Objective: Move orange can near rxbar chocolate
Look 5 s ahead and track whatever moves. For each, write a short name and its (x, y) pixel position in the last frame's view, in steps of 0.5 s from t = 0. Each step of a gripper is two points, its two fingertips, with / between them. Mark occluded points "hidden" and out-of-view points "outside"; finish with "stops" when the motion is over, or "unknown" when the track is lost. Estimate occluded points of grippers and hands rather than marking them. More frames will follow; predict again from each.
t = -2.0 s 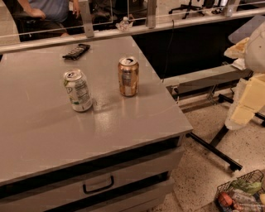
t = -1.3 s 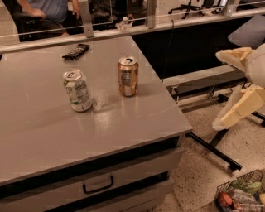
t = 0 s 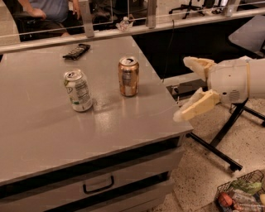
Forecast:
orange can: (129, 77) (129, 77) (129, 77) (129, 77) (129, 77) (129, 76) (128, 76) (135, 57) (134, 41) (128, 37) (125, 35)
robot gripper: (175, 119)/(185, 60) (160, 112)/(177, 59) (149, 108)/(169, 60) (139, 106)/(159, 62) (130, 104)/(147, 62) (123, 99)/(138, 63) (118, 88)/(129, 69) (125, 68)/(136, 51) (124, 51)/(135, 35) (119, 47)/(129, 32) (116, 45)/(125, 30)

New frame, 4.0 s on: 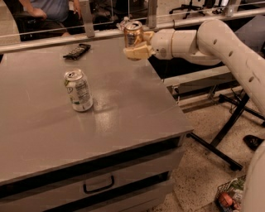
orange can: (134, 41) (128, 37) (125, 35) (117, 35) (113, 34) (111, 32) (108, 34) (105, 35) (101, 37) (96, 37) (94, 37)
robot gripper: (124, 51)/(135, 35) (119, 47)/(129, 32) (116, 45)/(125, 30) (108, 44)/(119, 31) (103, 41)/(115, 31) (100, 39)/(112, 30) (98, 40)/(110, 31) (96, 42)/(107, 32) (92, 44)/(102, 34) (88, 44)/(98, 33) (85, 46)/(98, 33)

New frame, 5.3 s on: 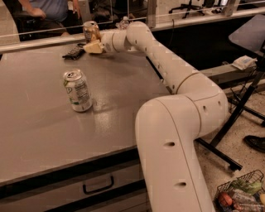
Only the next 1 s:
robot gripper: (84, 48)/(99, 32) (87, 49)/(105, 32) (91, 51)/(112, 32)

